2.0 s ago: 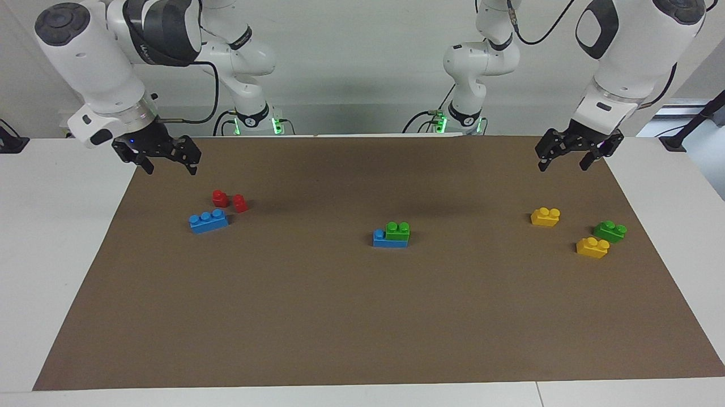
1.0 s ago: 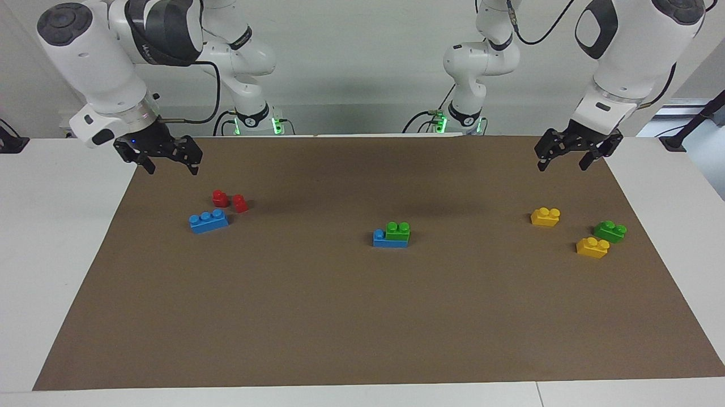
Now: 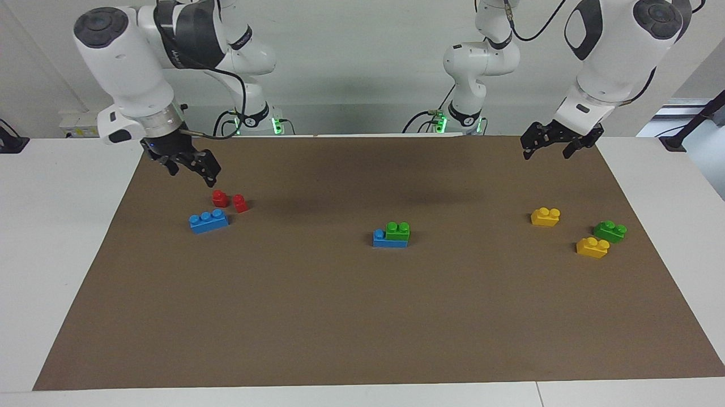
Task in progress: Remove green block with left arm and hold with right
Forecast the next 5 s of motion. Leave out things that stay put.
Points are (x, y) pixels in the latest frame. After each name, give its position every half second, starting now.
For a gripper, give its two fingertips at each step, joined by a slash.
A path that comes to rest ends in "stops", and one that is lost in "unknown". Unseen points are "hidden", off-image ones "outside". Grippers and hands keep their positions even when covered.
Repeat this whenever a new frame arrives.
robot's left gripper: (529, 156)/(566, 155) (510, 164)/(541, 157) (469, 172)/(492, 157) (441, 177)/(452, 157) (413, 191)/(416, 169) (409, 206)/(410, 182) (413, 224)/(410, 199) (415, 236)/(410, 210) (414, 246)/(408, 219) stops
robot's right gripper: (178, 174)/(212, 184) (263, 204)/(282, 225) (305, 210)/(314, 237) (332, 217)/(340, 244) (356, 226)/(362, 253) (366, 231)/(370, 258) (372, 232)/(375, 258) (371, 232)/(375, 258) (377, 227)/(382, 253) (377, 231)/(379, 253) (378, 237)/(379, 249)

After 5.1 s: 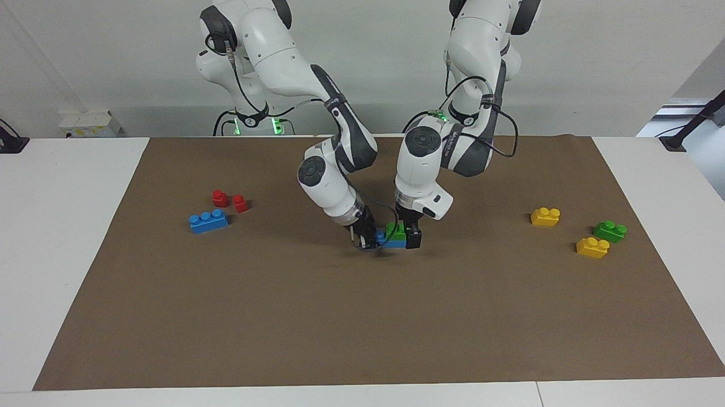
green block: (397, 232) (393, 235) (392, 236) (392, 237) (392, 237) (392, 237) (416, 233) (456, 233) (510, 238) (540, 241) (545, 250)
long blue block: (390, 241) (386, 244) (386, 245) (387, 245) (387, 245) (387, 245) (386, 247) (379, 251) (306, 250) (235, 244) (230, 250)
robot's left gripper: (410, 248)/(403, 222) (410, 248)/(402, 222) (405, 248)/(397, 222) (400, 246)/(393, 221) (399, 243)/(396, 233) (399, 243)/(396, 234) (423, 234)/(419, 225) (462, 237)/(459, 227) (519, 245)/(517, 234) (550, 248)/(548, 238) (552, 258)/(551, 249)
robot's right gripper: (378, 238)/(379, 248) (374, 241)/(374, 251) (374, 242)/(374, 252) (374, 243)/(374, 253) (374, 243)/(374, 253) (374, 244)/(374, 253) (374, 244)/(374, 254) (368, 248)/(368, 258) (303, 252)/(302, 264) (218, 243)/(217, 254) (221, 250)/(219, 261)

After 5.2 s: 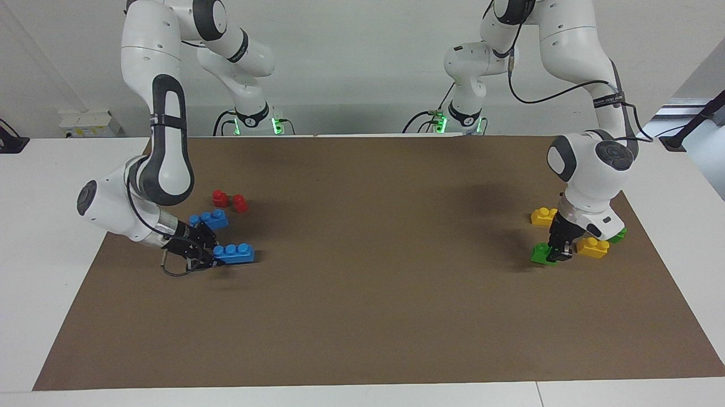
robot's left gripper: (553, 261)/(552, 251) (554, 265)/(552, 256) (554, 268)/(552, 258) (557, 272)/(555, 252) (569, 272)/(566, 247) (576, 252)/(583, 228) (575, 227)/(597, 210) (564, 176)/(598, 165) (556, 160)/(591, 153) (548, 144)/(584, 142) (548, 151)/(585, 151)
robot's right gripper: (225, 253)/(223, 264) (230, 257)/(228, 268) (227, 245)/(224, 273) (200, 223)/(206, 248) (176, 186)/(204, 195) (177, 158)/(213, 161) (162, 158)/(201, 160) stops

